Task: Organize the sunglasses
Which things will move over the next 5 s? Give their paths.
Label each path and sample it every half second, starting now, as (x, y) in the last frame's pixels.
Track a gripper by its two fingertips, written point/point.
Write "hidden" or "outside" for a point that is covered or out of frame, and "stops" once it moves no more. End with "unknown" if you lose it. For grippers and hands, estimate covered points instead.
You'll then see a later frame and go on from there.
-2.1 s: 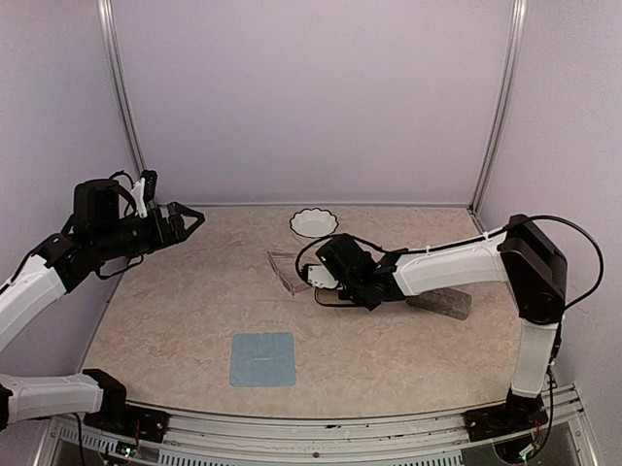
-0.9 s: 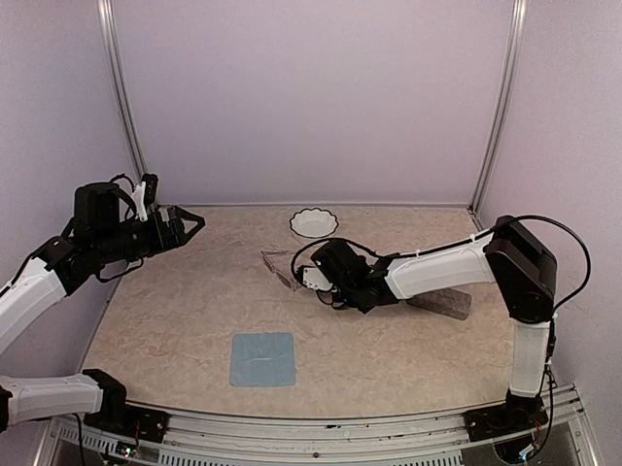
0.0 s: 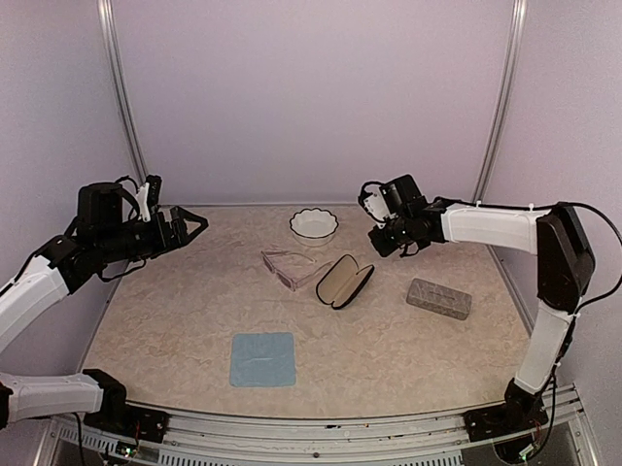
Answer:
robot's left gripper: (180, 234)/(206, 223) (178, 232)/(203, 220) (178, 232)/(203, 220) (179, 235)/(204, 222) (182, 244)/(208, 230) (197, 272)/(227, 260) (178, 257)/(212, 246) (163, 244)/(197, 234) stops
robot's right gripper: (378, 238)/(379, 237) (373, 256)/(374, 256) (372, 266)/(372, 266) (371, 274)/(371, 274) (359, 262)/(369, 256) (316, 278)/(339, 262) (278, 333)/(293, 305) (263, 340)/(265, 312) (260, 340)/(260, 324) (262, 341)/(263, 329) (262, 337)/(262, 336)

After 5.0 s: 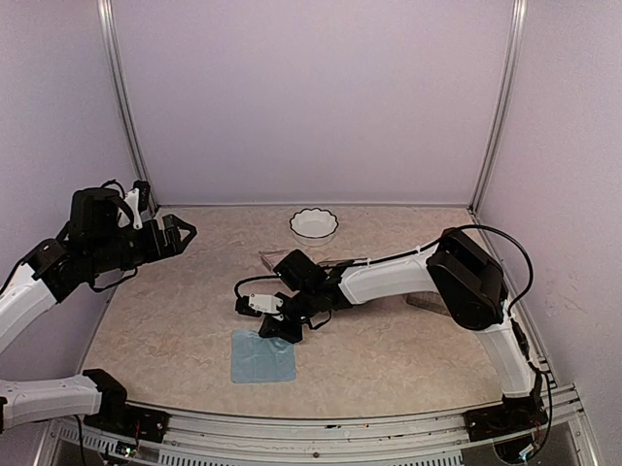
robot's left gripper: (163, 241)/(194, 230) (165, 242)/(196, 231) (166, 240)/(197, 229) (166, 241)/(197, 230) (166, 242)/(196, 230) (165, 243)/(195, 231) (170, 248)/(199, 237) (187, 281)/(218, 268) (189, 282)/(220, 270) (191, 282)/(222, 269) (194, 283)/(225, 271)
robot's right gripper: (262, 336)/(262, 336) (264, 335)/(264, 334) (263, 340)/(263, 339) (265, 359)/(265, 359) (262, 367)/(262, 366) (260, 370)/(260, 370) (268, 375)/(268, 366) (281, 346)/(289, 334) (287, 357)/(296, 347) (287, 362)/(296, 353) (292, 359)/(293, 358)

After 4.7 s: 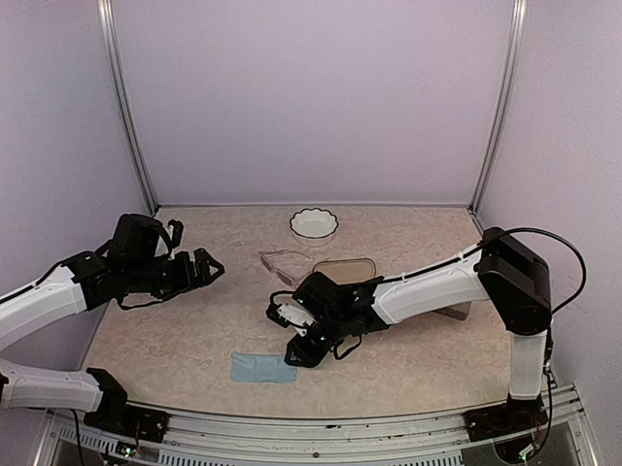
blue cleaning cloth: (263, 368) (264, 368) (293, 364) (321, 361) (326, 362) (326, 362) (326, 362) (330, 356) (341, 334) (350, 294) (351, 269)
robot's left gripper: (192, 282)/(223, 269) (197, 284)/(228, 272) (228, 304)/(259, 299) (276, 329)/(303, 334) (291, 341)/(311, 348) (300, 349)/(314, 356) (301, 358)/(306, 360) (305, 359)/(305, 359) (319, 328)/(320, 329) (326, 293)/(327, 293) (327, 269)/(328, 269)
robot's right gripper: (288, 361)/(295, 354) (293, 358)/(294, 357) (331, 352)/(331, 351) (350, 352)/(351, 351) (355, 355)/(355, 354) (355, 355)/(355, 354) (355, 355)/(355, 354) (355, 353)/(355, 352) (367, 326)/(368, 326) (378, 278)/(378, 277) (377, 255)/(377, 254)

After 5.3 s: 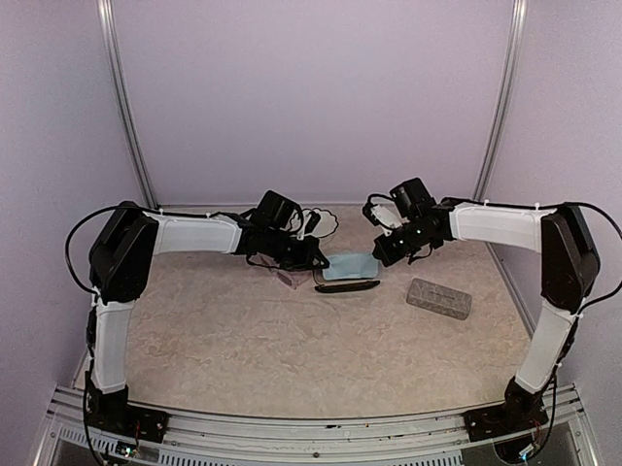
robot's left gripper: (327, 266)/(327, 266) (328, 265)/(328, 265) (327, 273)/(327, 273) (326, 275)/(326, 275) (325, 275)/(326, 275) (320, 276)/(327, 276) (318, 275)/(327, 275) (307, 256)/(316, 256) (276, 236)/(290, 235) (269, 234)/(283, 233) (267, 238)/(281, 236)
robot's right gripper: (376, 255)/(376, 255) (375, 262)/(375, 261) (373, 260)/(373, 260) (372, 263)/(372, 262) (370, 262)/(372, 262) (368, 262)/(374, 259) (367, 254)/(376, 250) (355, 265)/(356, 265) (354, 277)/(354, 277) (354, 270)/(354, 270) (351, 272)/(351, 272)

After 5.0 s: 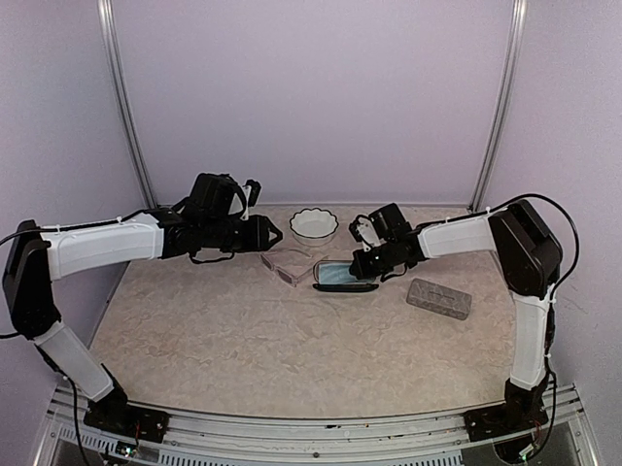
pink sunglasses: (289, 265) (289, 265) (289, 265) (289, 265) (289, 265) (288, 266) (283, 268) (274, 260) (276, 263) (280, 259) (287, 250)
robot's left gripper: (267, 238)/(281, 236) (248, 227)/(270, 224) (189, 219)/(220, 208) (164, 221)/(198, 210) (160, 226)/(194, 216) (157, 228)/(190, 217) (151, 225)/(184, 212) (143, 213)/(174, 195) (188, 202)/(205, 187) (259, 246)/(264, 236) (277, 263)/(281, 255)
robot's right gripper: (350, 272)/(351, 271) (329, 268)/(337, 265) (292, 247)/(308, 240) (278, 264)/(294, 256) (282, 274)/(291, 269) (284, 274)/(284, 274) (279, 280)/(279, 279) (276, 271)/(276, 270) (296, 290)/(296, 289) (305, 283)/(305, 282) (309, 273)/(309, 271)

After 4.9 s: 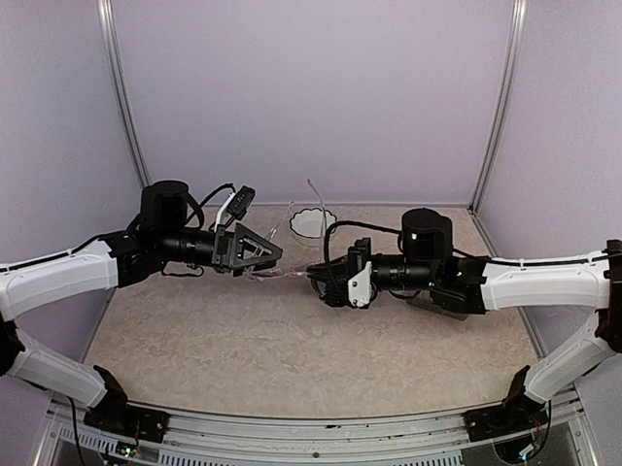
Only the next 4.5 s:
robot's left gripper: (276, 262)/(280, 254) (287, 274)/(288, 268) (285, 274)/(284, 269) (285, 269)/(283, 267) (281, 270)/(279, 263) (274, 279)/(272, 273) (273, 283)/(273, 281) (271, 280)/(271, 279) (267, 265)/(267, 263) (269, 261)/(270, 259)
robot's right gripper: (309, 274)/(309, 272) (309, 267)/(309, 265) (313, 277)/(313, 276) (311, 269)/(310, 268) (314, 263)/(313, 262) (310, 263)/(310, 262) (306, 260)/(306, 260) (312, 268)/(309, 262) (327, 260)/(330, 243) (339, 196)/(339, 195)

